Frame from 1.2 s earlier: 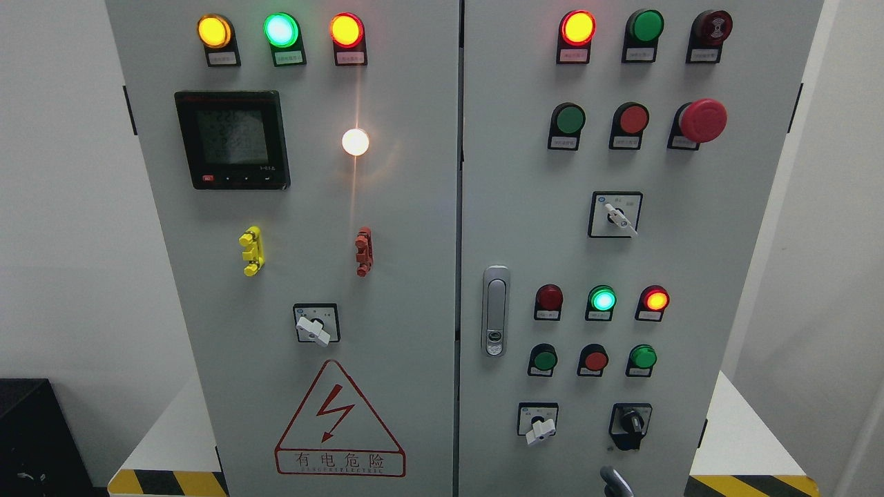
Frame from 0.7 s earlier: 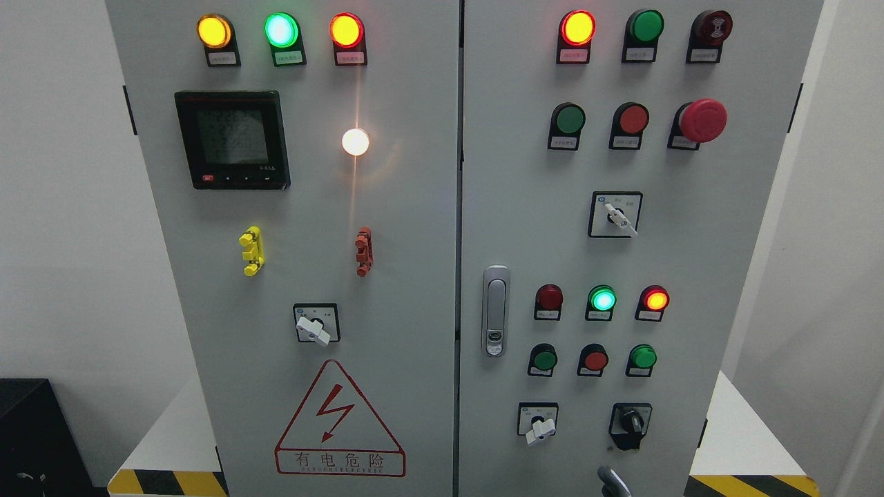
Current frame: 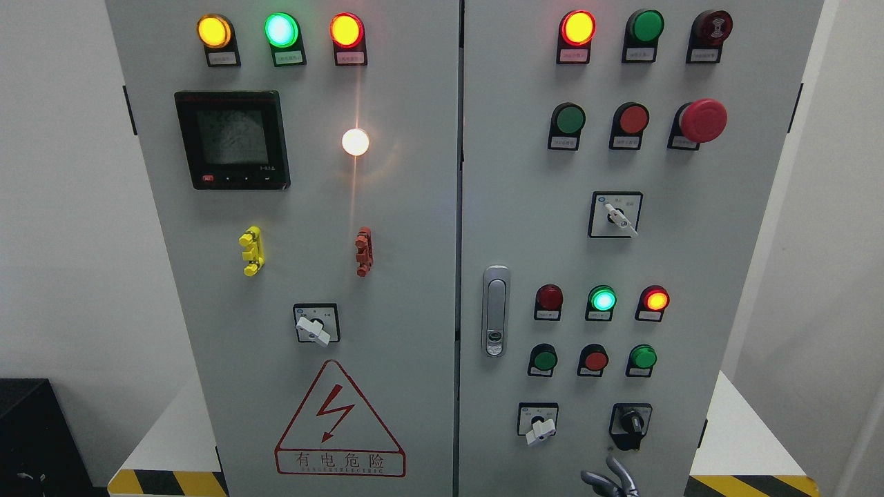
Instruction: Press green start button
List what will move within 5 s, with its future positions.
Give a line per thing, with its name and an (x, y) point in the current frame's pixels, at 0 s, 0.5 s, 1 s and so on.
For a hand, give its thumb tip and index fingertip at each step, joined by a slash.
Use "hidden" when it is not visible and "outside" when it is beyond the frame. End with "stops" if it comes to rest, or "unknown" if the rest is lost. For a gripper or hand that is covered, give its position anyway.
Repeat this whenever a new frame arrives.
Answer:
five-fingered robot hand: (572, 496)/(609, 460) (565, 496)/(606, 440) (558, 489)/(603, 414) (551, 478)/(599, 392) (544, 463)/(587, 382) (528, 451)/(566, 373) (519, 443)/(553, 365) (514, 436)/(546, 359) (512, 433)/(544, 358) (513, 436)/(544, 360) (519, 442)/(548, 367)

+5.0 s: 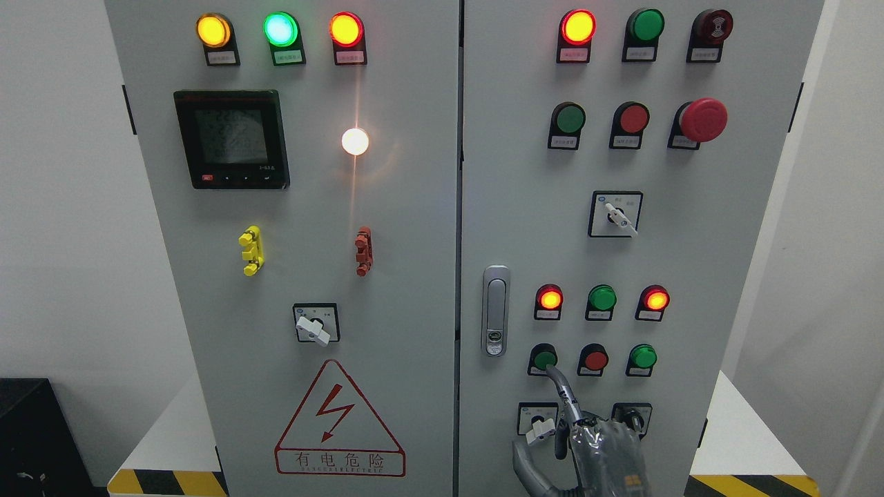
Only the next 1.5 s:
five-fingered robot hand: (519, 442)/(548, 367) (535, 449)/(574, 376) (549, 472)/(593, 393) (555, 496)/(594, 406)

